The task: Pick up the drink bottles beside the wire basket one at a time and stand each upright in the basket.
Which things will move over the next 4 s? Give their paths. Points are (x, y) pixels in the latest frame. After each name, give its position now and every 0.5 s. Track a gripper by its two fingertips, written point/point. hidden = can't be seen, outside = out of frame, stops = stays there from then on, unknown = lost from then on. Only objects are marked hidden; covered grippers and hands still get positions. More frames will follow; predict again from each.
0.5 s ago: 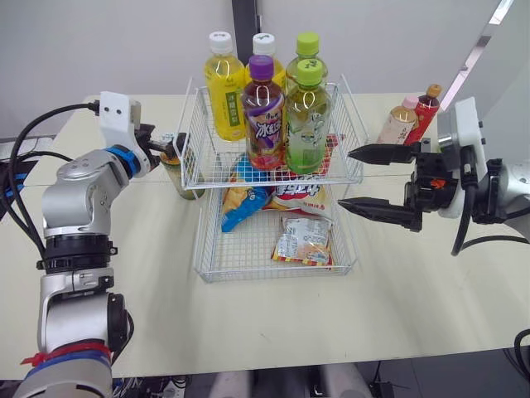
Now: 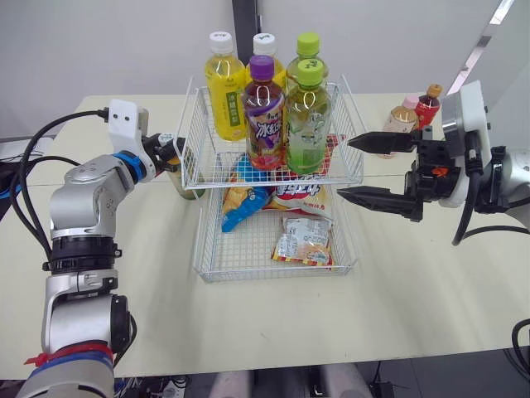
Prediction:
amber tea bottle with green label and white cap: (182, 168) (147, 132) (111, 95) (113, 77) (171, 89) (208, 103) (214, 121) stops
left gripper: (185, 144)/(171, 138) (148, 95)/(133, 88) (110, 45)/(95, 38) (114, 20)/(100, 13) (180, 34)/(168, 26) (224, 54)/(212, 42) (233, 83)/(219, 64) (229, 82)/(207, 55) (139, 60)/(105, 35)
right gripper: (347, 143)/(336, 192) (350, 135)/(340, 186) (353, 126)/(343, 180) (359, 122)/(350, 177) (370, 124)/(362, 180) (377, 124)/(369, 180) (377, 123)/(367, 178) (373, 118)/(363, 174) (379, 113)/(368, 167)

